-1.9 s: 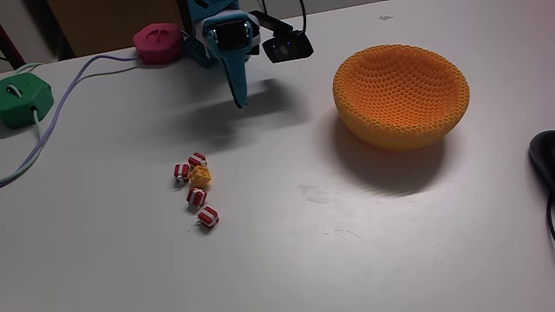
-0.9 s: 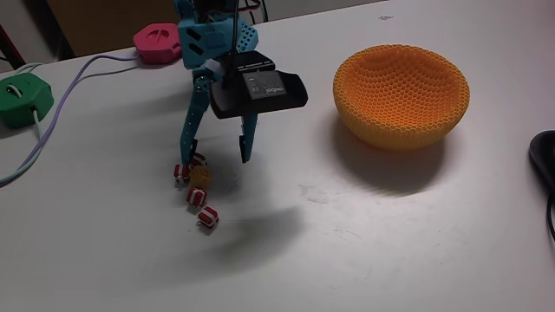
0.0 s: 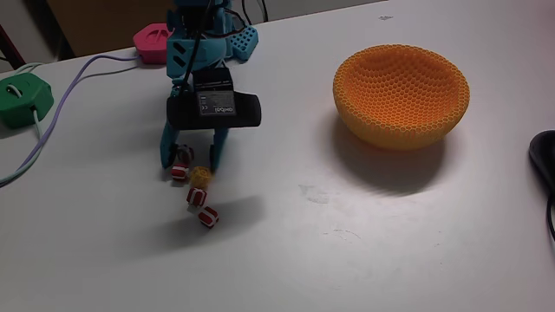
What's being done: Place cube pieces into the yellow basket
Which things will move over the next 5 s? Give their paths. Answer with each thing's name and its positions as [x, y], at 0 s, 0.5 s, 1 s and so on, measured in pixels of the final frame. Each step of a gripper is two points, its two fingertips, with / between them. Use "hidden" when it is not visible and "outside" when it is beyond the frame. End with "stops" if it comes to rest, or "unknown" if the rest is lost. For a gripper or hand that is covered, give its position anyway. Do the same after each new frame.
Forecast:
red and white striped cube: [179, 172] [191, 182] [228, 169] [288, 147] [349, 124] [397, 107] [397, 107] [397, 107] [397, 107] [397, 107] [396, 99]
yellow cube: [200, 177] [206, 188] [225, 195] [225, 195] [225, 195] [225, 195] [225, 195] [233, 195] [266, 163] [406, 80] [395, 114]
red and white striped cube: [197, 198] [201, 204] [209, 214] stops
teal robot gripper: [166, 168]/[212, 172] [183, 183]/[202, 179] [217, 172]/[238, 169] [220, 163]/[263, 157] [224, 154]/[287, 145] [219, 153]/[297, 144] [184, 186]/[251, 185] [220, 205]/[246, 202] [256, 175]/[278, 172] [399, 96]/[416, 78] [332, 129]/[392, 105]

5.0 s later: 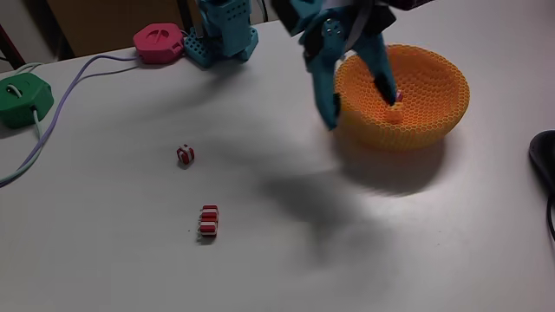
red and white striped cube: [209, 214] [209, 214] [213, 214] [216, 214] [222, 212] [297, 155] [403, 62] [396, 90] [395, 96] stops
red and white striped cube: [208, 228] [208, 228] [210, 228] [212, 229] [221, 230] [225, 231] stops
teal robot gripper: [332, 129]/[392, 105] [170, 199]/[241, 199] [183, 212]/[239, 210] [197, 224]/[237, 220] [210, 226]/[236, 222] [290, 170]/[310, 164] [401, 81]/[417, 69] [375, 101]/[416, 68] [192, 189]/[270, 185] [186, 222]/[251, 220] [203, 234]/[257, 230]

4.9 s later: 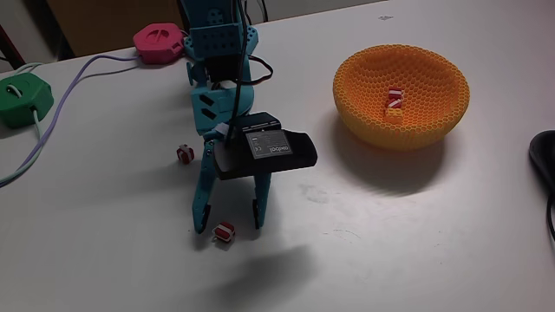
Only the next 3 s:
red and white striped cube: [225, 231] [233, 231] [302, 189] [379, 113] [398, 88] [390, 99] [382, 110]
teal robot gripper: [199, 232]/[258, 228] [217, 240]/[251, 237] [292, 203]/[314, 197] [372, 129]/[391, 117] [349, 112]/[378, 101] [273, 137]/[319, 130] [197, 161]/[260, 159]

